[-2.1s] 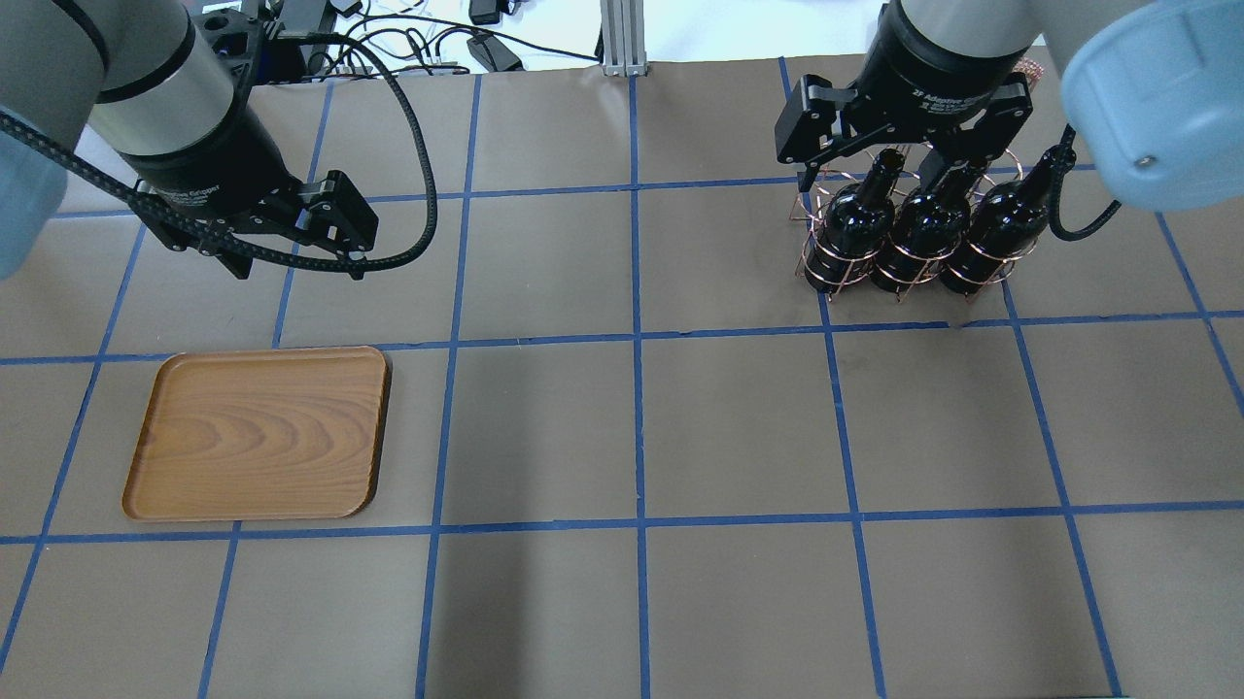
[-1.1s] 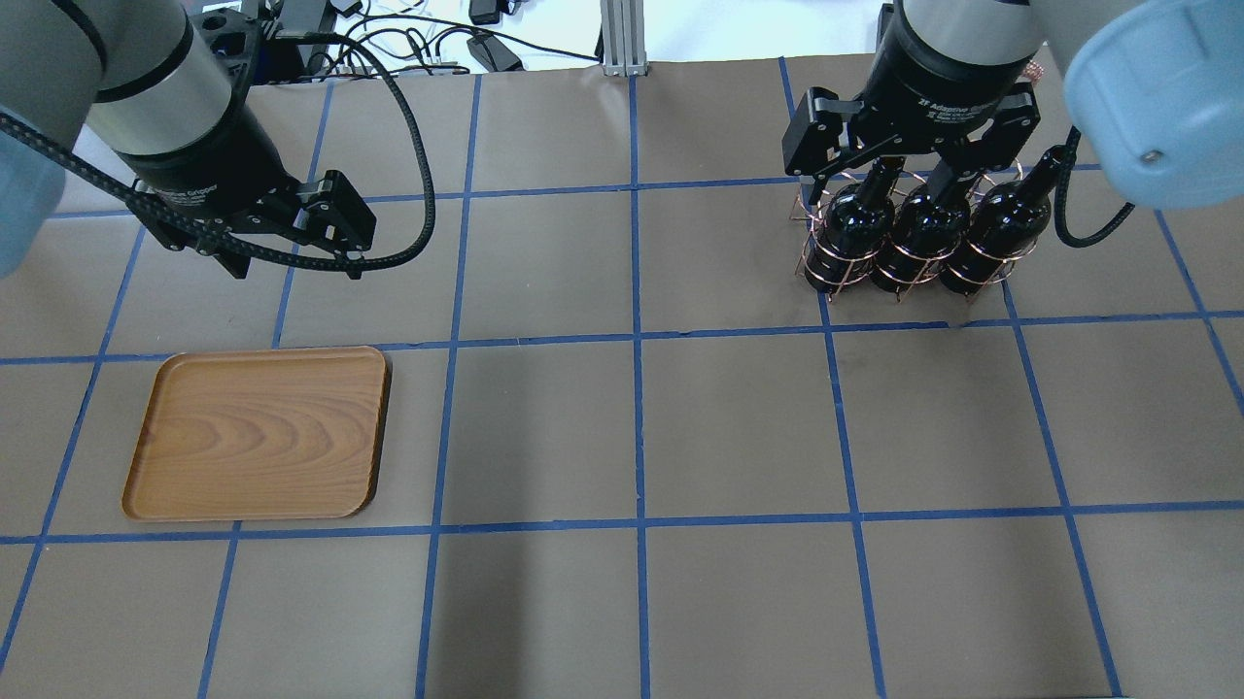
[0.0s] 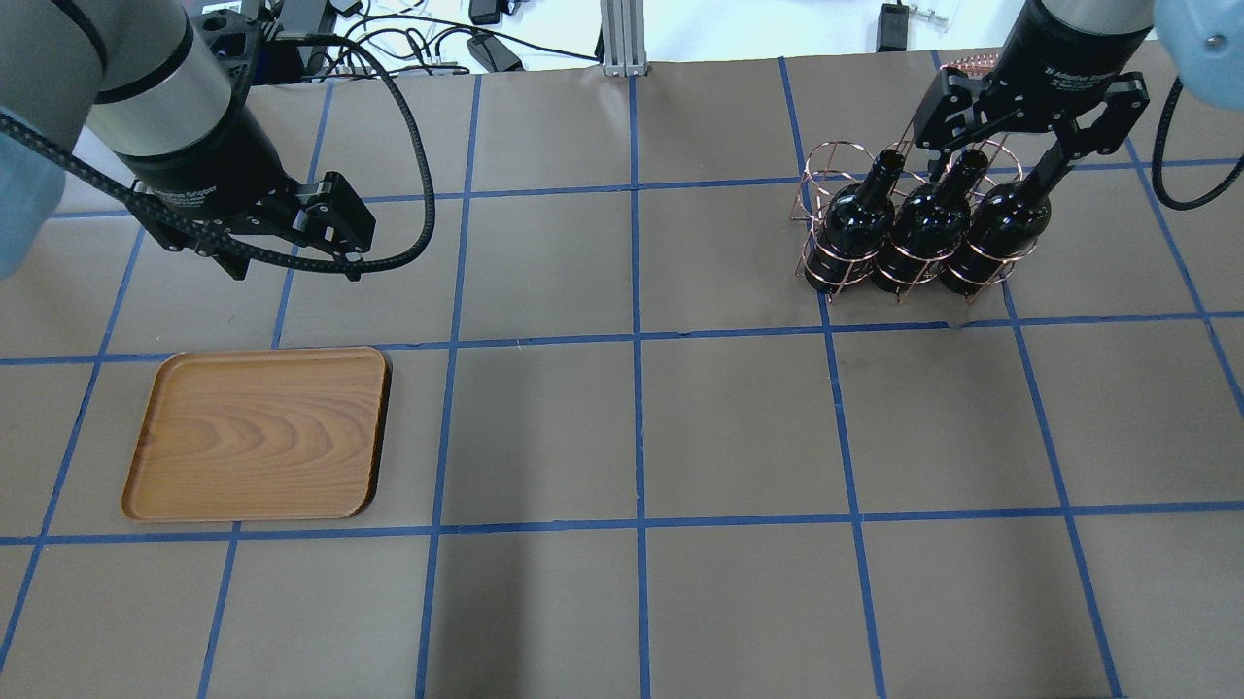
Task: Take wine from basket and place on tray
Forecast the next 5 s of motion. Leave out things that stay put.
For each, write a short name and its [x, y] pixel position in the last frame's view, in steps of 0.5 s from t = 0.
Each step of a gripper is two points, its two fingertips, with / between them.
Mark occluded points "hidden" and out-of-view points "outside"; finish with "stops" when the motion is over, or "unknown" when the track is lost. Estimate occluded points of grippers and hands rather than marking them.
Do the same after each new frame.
dark wine bottle: [927, 227] [927, 227] [928, 226] [945, 190] [907, 247] [832, 302] [652, 314] [540, 331] [526, 356] [516, 392] [499, 426]
robot's left gripper: [250, 274]/[355, 274] [247, 273]/[352, 274] [245, 271]/[350, 273] [239, 269]/[344, 269] [219, 267]/[324, 265] [198, 269]/[303, 267] [182, 271]/[287, 267] [166, 271]/[271, 266] [128, 268]/[234, 261] stops
robot's right gripper: [936, 171]/[1040, 175] [928, 176]/[1011, 179] [935, 180]/[985, 182] [968, 132]/[1002, 133] [1001, 129]/[1042, 130] [845, 250]/[882, 253] [636, 265]/[668, 272] [509, 294]/[537, 302] [492, 308]/[520, 318] [487, 354]/[516, 363] [462, 392]/[491, 403]

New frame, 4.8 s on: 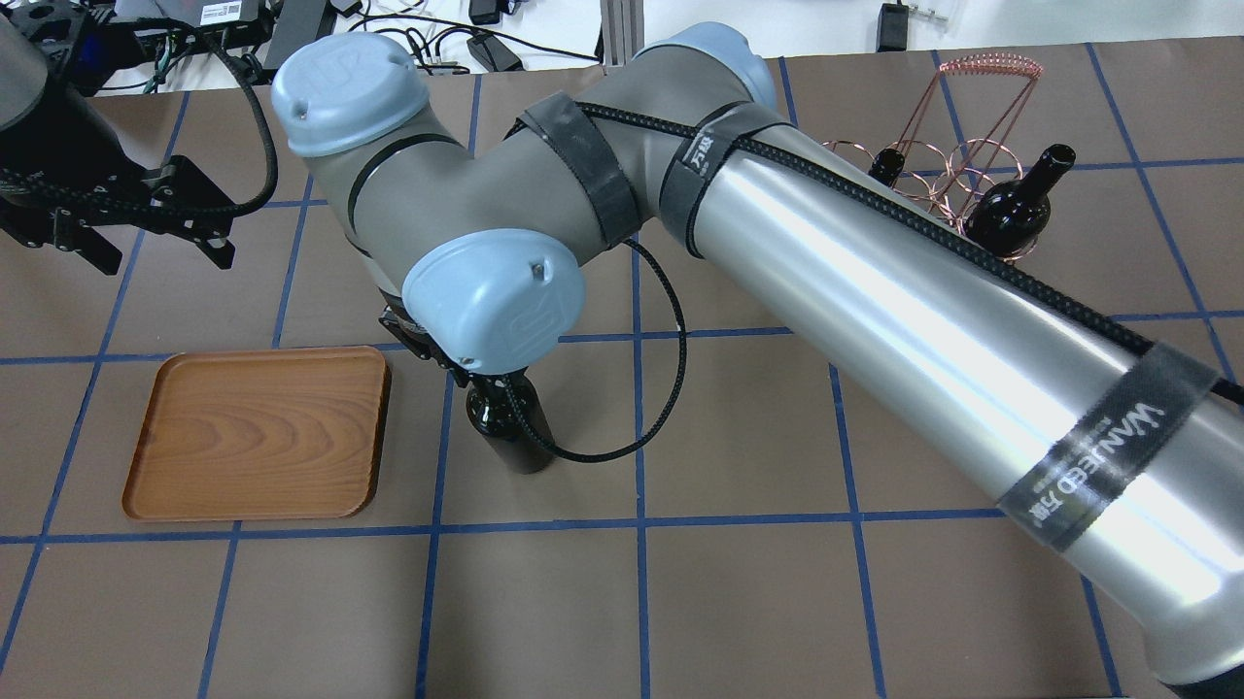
dark wine bottle: [507, 417] [488, 437] [480, 447] stops
robot's left gripper: [121, 269]/[227, 263] [124, 273]/[228, 269] [123, 274]/[227, 271] [124, 273]/[228, 271] [129, 274]/[233, 271] [195, 282]/[299, 279] [368, 335]/[467, 339] [421, 385]/[514, 394] [409, 394]/[498, 405] [416, 414]/[498, 425] [428, 421]/[493, 430]
robot's right gripper: [474, 379]/[503, 388] [449, 400]/[478, 412] [442, 407]/[471, 419] [425, 399]/[487, 425] [461, 330]/[552, 363] [639, 222]/[750, 238] [790, 179]/[909, 179] [805, 167]/[924, 164] stops

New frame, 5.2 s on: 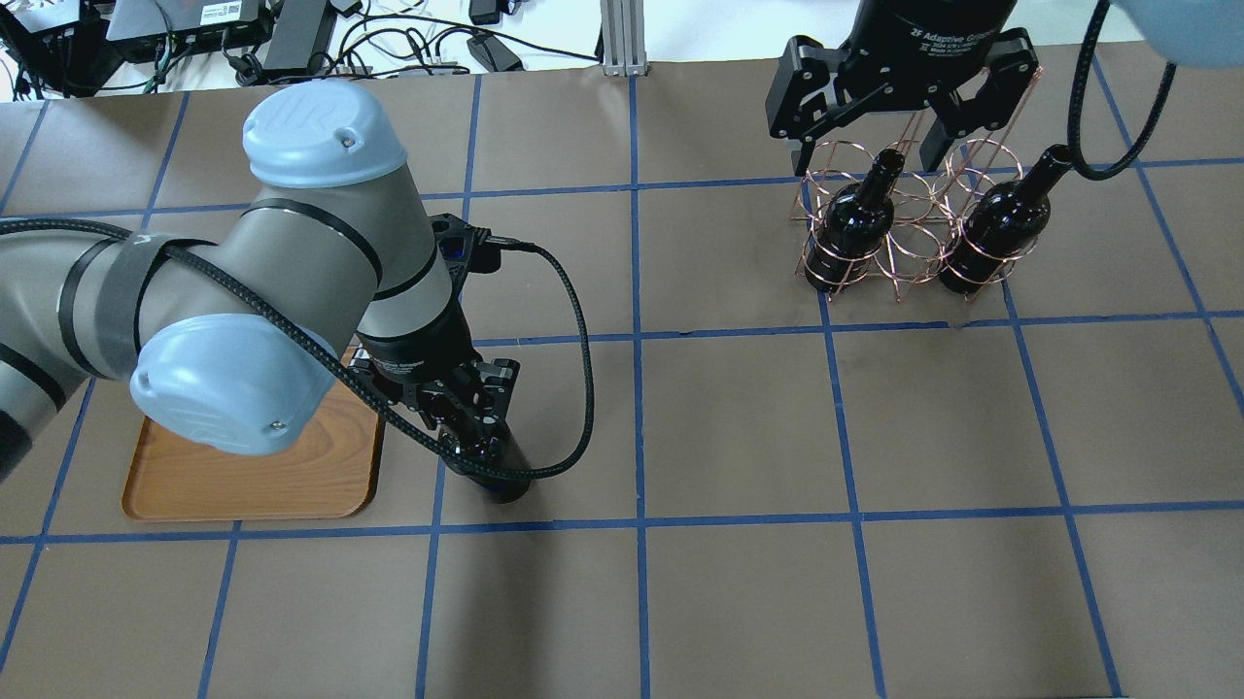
dark wine bottle: [482, 452] [481, 448] [447, 407] [354, 347] [264, 364] [196, 379] [203, 391] [206, 394] stops
robot's left gripper: [437, 424]/[486, 431] [445, 428]/[476, 433] [425, 385]/[457, 388] [282, 311]/[313, 315] [141, 330]/[168, 337] [113, 344]/[139, 353] [124, 353]/[148, 361] [129, 357]/[153, 366] [110, 351]/[161, 367] [74, 342]/[161, 353] [160, 310]/[260, 310]

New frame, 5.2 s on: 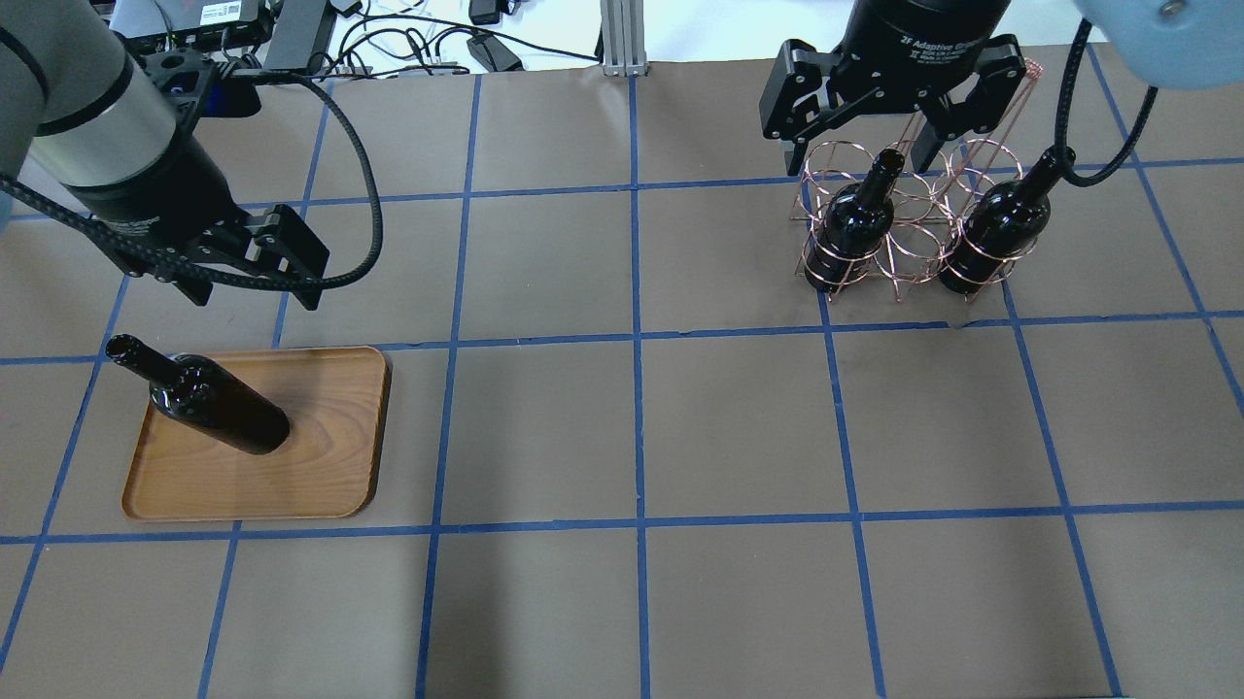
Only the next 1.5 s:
robot's left gripper: [210, 301]/[311, 304] [251, 300]/[356, 302] [259, 306]/[366, 307] [261, 311]/[367, 312]

